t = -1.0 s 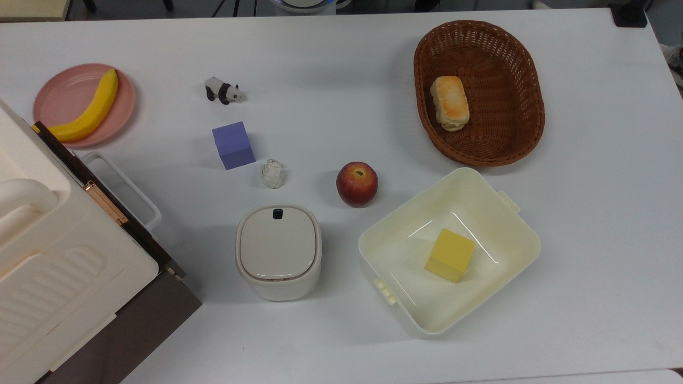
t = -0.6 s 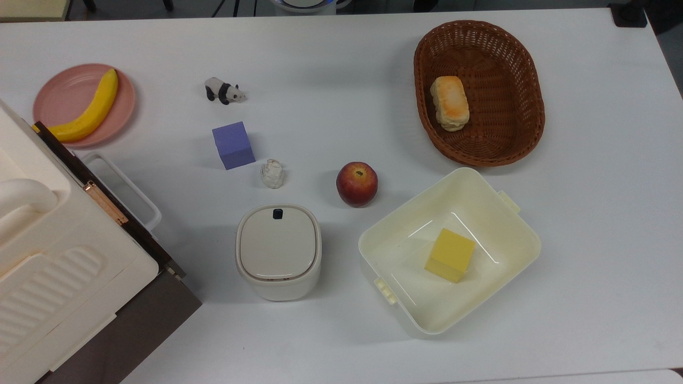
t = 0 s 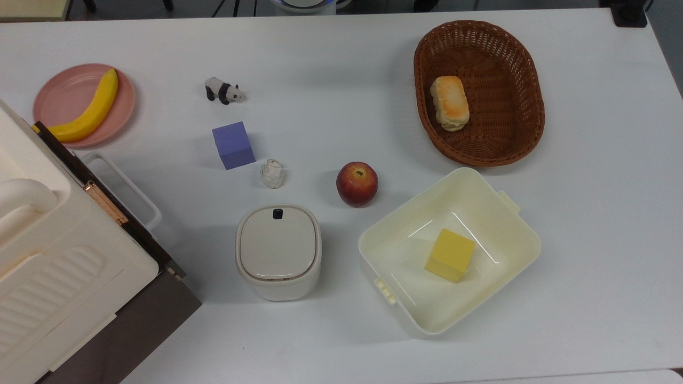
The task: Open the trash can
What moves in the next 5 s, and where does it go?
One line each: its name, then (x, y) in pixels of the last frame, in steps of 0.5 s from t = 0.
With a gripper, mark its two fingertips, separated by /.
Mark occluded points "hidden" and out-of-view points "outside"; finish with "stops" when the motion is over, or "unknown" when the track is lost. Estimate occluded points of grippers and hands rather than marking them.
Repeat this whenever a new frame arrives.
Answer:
black robot gripper: outside outside outside outside outside outside (231, 44)/(266, 44) (263, 163)/(274, 163) (275, 212)/(280, 212) (264, 213)/(269, 213) (271, 216)/(277, 216)

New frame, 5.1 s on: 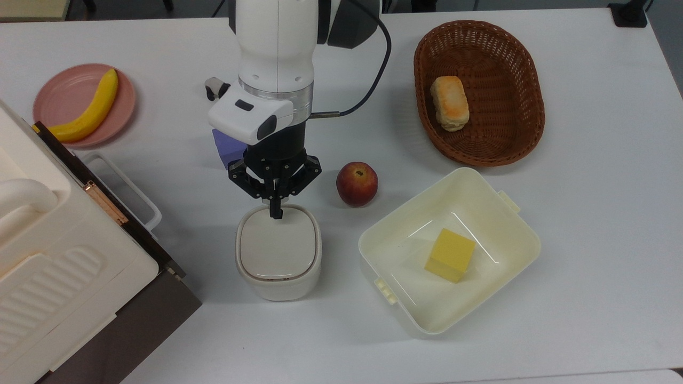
black robot gripper: (273, 217)/(279, 217) (274, 218)/(280, 218) (274, 218)/(280, 218) (274, 218)/(279, 218) (273, 219)/(279, 219) (256, 174)/(274, 173) (224, 92)/(265, 90) (243, 62)/(310, 52) outside outside outside

